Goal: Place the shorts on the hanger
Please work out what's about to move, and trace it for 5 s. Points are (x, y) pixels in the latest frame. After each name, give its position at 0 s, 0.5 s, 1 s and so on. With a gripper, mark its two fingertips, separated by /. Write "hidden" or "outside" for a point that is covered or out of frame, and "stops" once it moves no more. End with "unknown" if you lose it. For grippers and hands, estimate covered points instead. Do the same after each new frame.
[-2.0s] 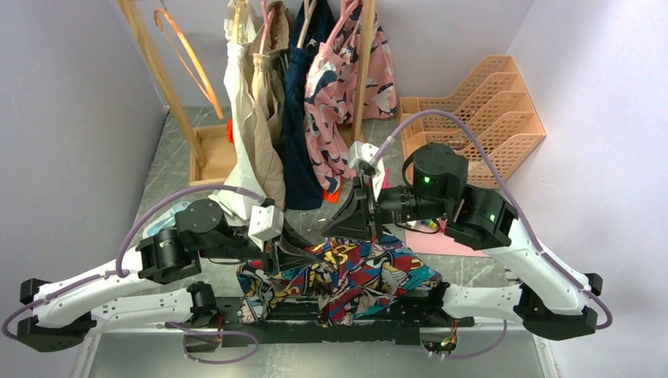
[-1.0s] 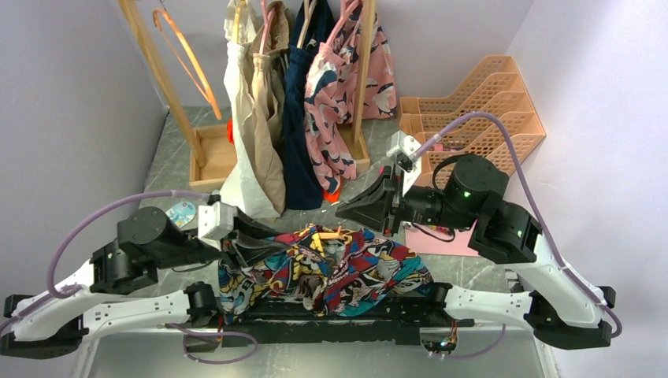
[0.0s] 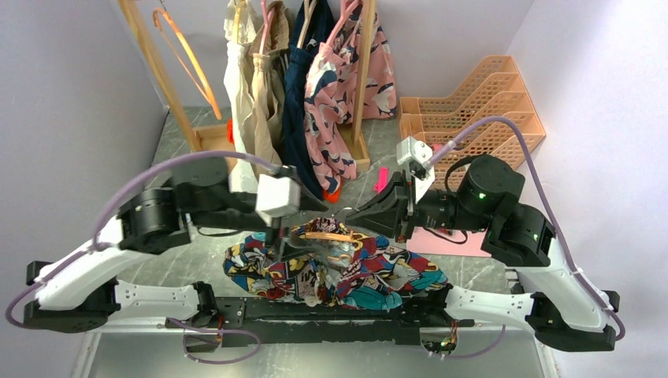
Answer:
colorful comic-print shorts: (332, 268) (334, 269) (333, 271) (328, 267) (319, 254) (321, 253) (319, 248) (315, 242) (314, 239) (316, 240) (323, 241)
orange hanger with metal hook: (332, 244) (335, 247) (335, 247) (326, 240) (315, 227) (317, 225) (315, 220) (311, 212) (313, 209) (323, 213) (328, 220)
robot's left gripper: (328, 211)/(327, 248) (334, 224)/(330, 259) (341, 245)/(340, 249) (324, 237)/(324, 240) (312, 227)/(312, 230) (312, 227)/(312, 229) (302, 215)/(303, 218) (303, 208)/(304, 211) (308, 209)/(309, 212) (316, 211)/(317, 214) (324, 220)/(325, 223)
robot's right gripper: (346, 218)/(346, 218) (352, 223)/(352, 223) (349, 224)/(349, 224) (362, 227)/(367, 201) (369, 217)/(375, 202) (383, 208)/(383, 207) (382, 219)/(388, 207) (359, 214)/(367, 202) (362, 198)/(370, 192) (376, 194)/(376, 194) (390, 179)/(390, 179)

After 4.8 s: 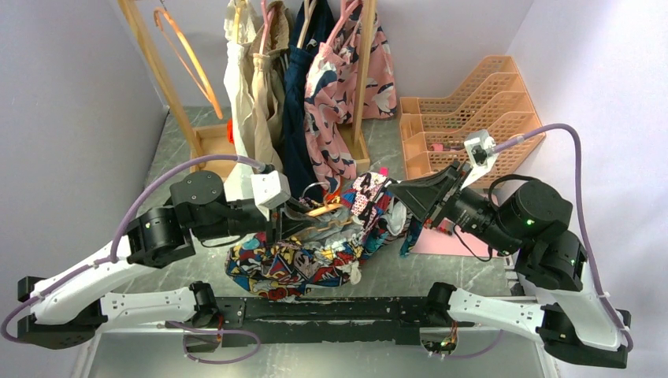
colorful comic-print shorts: (318, 239) (332, 246) (326, 241) (331, 250) (337, 259) (339, 264) (340, 265) (340, 265) (340, 264) (343, 255) (329, 230)
orange hanger with metal hook: (325, 217) (334, 224) (313, 220) (321, 227) (333, 234) (342, 239) (342, 240) (342, 239) (343, 238) (345, 224) (342, 196)
robot's left gripper: (319, 217)/(320, 219) (329, 224)/(329, 227) (307, 220)/(307, 223) (303, 222)/(303, 225) (334, 237)/(333, 240) (331, 238)/(331, 241) (337, 239)/(336, 241) (336, 236)/(335, 239) (336, 234)/(335, 237) (333, 206)/(332, 250) (140, 166)/(137, 253)
robot's right gripper: (389, 184)/(389, 184) (390, 179)/(409, 171) (408, 203)/(423, 183) (425, 202)/(437, 179) (365, 238)/(369, 211) (382, 238)/(383, 226) (366, 222)/(370, 195) (338, 227)/(340, 215) (335, 230)/(336, 224) (345, 221)/(345, 219) (357, 175)/(358, 173)

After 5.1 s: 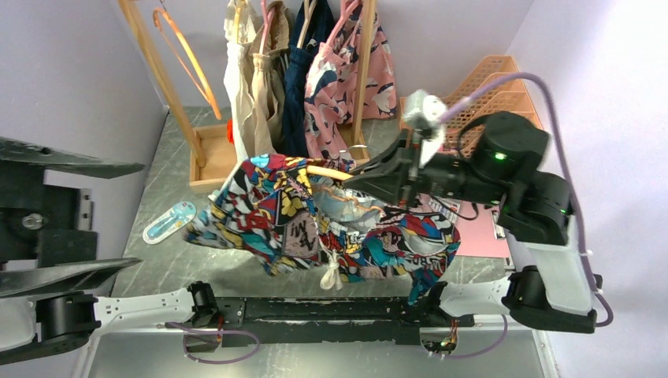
colorful comic-print shorts: (324, 221) (339, 236) (353, 254) (355, 260) (357, 265) (348, 264) (345, 265) stops
orange hanger with metal hook: (341, 187) (348, 202) (349, 214) (354, 222) (357, 230) (342, 228) (334, 229) stops
robot's left gripper: (146, 166)/(143, 253) (245, 166)/(243, 235) (331, 182)/(329, 232) (348, 204)/(346, 229) (351, 225)/(350, 228) (329, 226)/(329, 230) (320, 224)/(320, 228) (313, 222)/(313, 226) (313, 222)/(313, 225) (316, 223)/(316, 227) (319, 222)/(319, 226)
robot's right gripper: (346, 178)/(347, 176) (352, 193)/(353, 191) (353, 205)/(353, 203) (356, 216)/(357, 214) (355, 222)/(356, 217) (385, 220)/(390, 200) (380, 221)/(382, 214) (381, 232)/(386, 210) (373, 232)/(376, 217) (352, 227)/(357, 199) (330, 228)/(331, 216)

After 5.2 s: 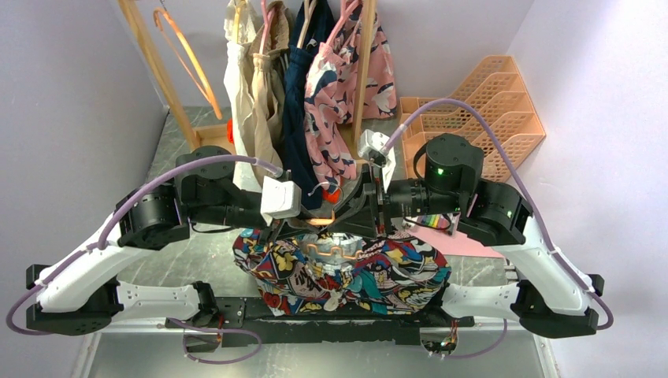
colorful comic-print shorts: (342, 270) (345, 270) (353, 267) (361, 271) (363, 273) (364, 274) (363, 274) (362, 275) (361, 274) (338, 258) (290, 232)
orange hanger with metal hook: (331, 232) (334, 232) (341, 232) (355, 240) (358, 244) (359, 245) (358, 244) (356, 242) (353, 241) (330, 220) (275, 188)
robot's left gripper: (320, 224)/(320, 228) (320, 204)/(320, 238) (285, 201)/(284, 252) (313, 216)/(311, 260) (320, 232)/(318, 256) (327, 238)/(325, 261) (326, 250)/(325, 255) (324, 240)/(323, 255) (326, 249)/(326, 252) (306, 235)/(306, 240) (239, 213)/(241, 217)
robot's right gripper: (328, 227)/(328, 221) (332, 227)/(332, 226) (351, 224)/(352, 222) (365, 232)/(365, 230) (369, 237)/(369, 235) (370, 238)/(370, 236) (369, 235)/(369, 233) (365, 234)/(365, 232) (365, 233)/(365, 230) (361, 249)/(363, 207) (374, 240)/(381, 194)

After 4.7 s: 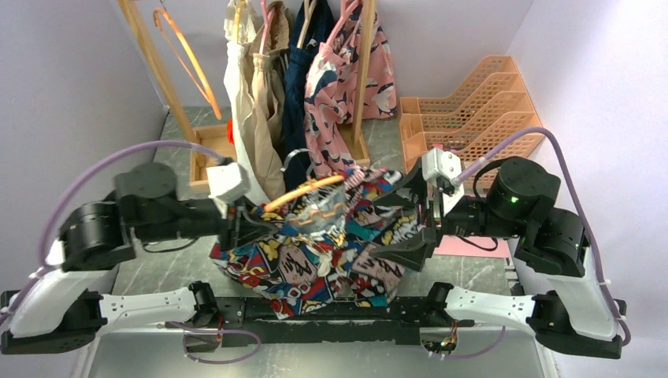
colorful comic-print shorts: (318, 243) (263, 223) (262, 234) (261, 246) (261, 253) (265, 252) (267, 252) (266, 252) (264, 253) (259, 252) (254, 251)
orange hanger with metal hook: (310, 200) (243, 176) (251, 188) (261, 200) (268, 209) (271, 209) (274, 209) (273, 210) (271, 211) (256, 209) (249, 206)
wooden clothes rack: (266, 110) (266, 110) (266, 110) (266, 110) (266, 110) (266, 110) (268, 110) (283, 109) (298, 109) (311, 108) (312, 108)
orange plastic hanger: (188, 61) (188, 61) (188, 61) (188, 61) (188, 61) (188, 61) (191, 60) (211, 59) (231, 58) (240, 58) (243, 58)
white shorts: (242, 117) (242, 117) (242, 117) (242, 117) (242, 117) (242, 117) (244, 116) (258, 113) (271, 110) (284, 103) (284, 101)
beige shorts: (267, 107) (267, 107) (267, 107) (267, 107) (267, 107) (267, 107) (270, 106) (285, 104) (301, 102) (313, 101) (314, 101)
navy shorts: (301, 110) (301, 110) (301, 110) (301, 110) (301, 110) (301, 110) (303, 109) (320, 107) (336, 105) (351, 106) (351, 107)
pink patterned shorts: (344, 96) (344, 96) (344, 96) (344, 96) (344, 96) (344, 96) (346, 96) (357, 99) (368, 101) (382, 102) (383, 102)
red-orange cloth: (282, 162) (282, 162) (282, 162) (282, 162) (282, 162) (282, 162) (283, 162) (294, 161) (304, 160) (313, 159) (313, 159)
robot's left gripper: (276, 223)/(278, 227) (220, 213)/(222, 217) (235, 232)/(238, 234) (246, 236)/(250, 238) (244, 237)/(247, 240) (246, 235)/(248, 239) (252, 235)/(254, 238) (249, 235)/(252, 238) (248, 238)/(250, 241) (234, 239)/(238, 242) (220, 235)/(224, 237)
robot's right gripper: (368, 249)/(371, 202) (377, 232)/(388, 188) (368, 206)/(390, 172) (341, 174)/(373, 158) (366, 120)/(392, 125) (355, 99)/(380, 103) (356, 88)/(368, 89) (360, 90)/(366, 90) (388, 93)/(394, 93) (401, 93)/(406, 94) (403, 92)/(418, 96)

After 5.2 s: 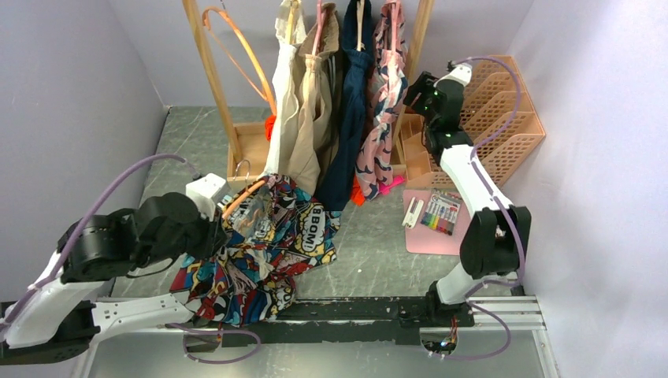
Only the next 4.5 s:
colorful comic-print shorts: (253, 251) (252, 253) (252, 255) (252, 257) (252, 256) (252, 254) (252, 252) (252, 244) (246, 218) (228, 206)
orange hanger with metal hook: (246, 205) (245, 208) (245, 212) (245, 214) (246, 213) (242, 211) (240, 209) (241, 196) (224, 160) (190, 141)
orange plastic hanger: (244, 57) (245, 56) (245, 57) (243, 58) (240, 60) (237, 60) (240, 60) (236, 60) (238, 59) (231, 56)
white shorts: (284, 100) (284, 100) (284, 100) (284, 100) (284, 100) (286, 100) (291, 98) (299, 95) stops
beige shorts: (314, 101) (314, 101) (314, 101) (314, 101) (314, 101) (316, 101) (319, 102) (324, 103) (331, 104) (331, 105)
robot's left gripper: (225, 235)/(228, 237) (222, 239)/(226, 241) (222, 241)/(226, 243) (222, 244)/(225, 246) (223, 244)/(227, 246) (219, 239)/(223, 241) (218, 239)/(221, 241) (221, 230)/(225, 233) (205, 193)/(209, 196) (163, 182)/(168, 184)
robot's right gripper: (410, 88)/(429, 96) (366, 100)/(387, 97) (247, 180)/(266, 162) (241, 162)/(271, 154) (262, 148)/(291, 144) (273, 151)/(284, 150) (304, 129)/(304, 129) (325, 132)/(325, 132) (342, 128)/(342, 128) (341, 131)/(341, 131)

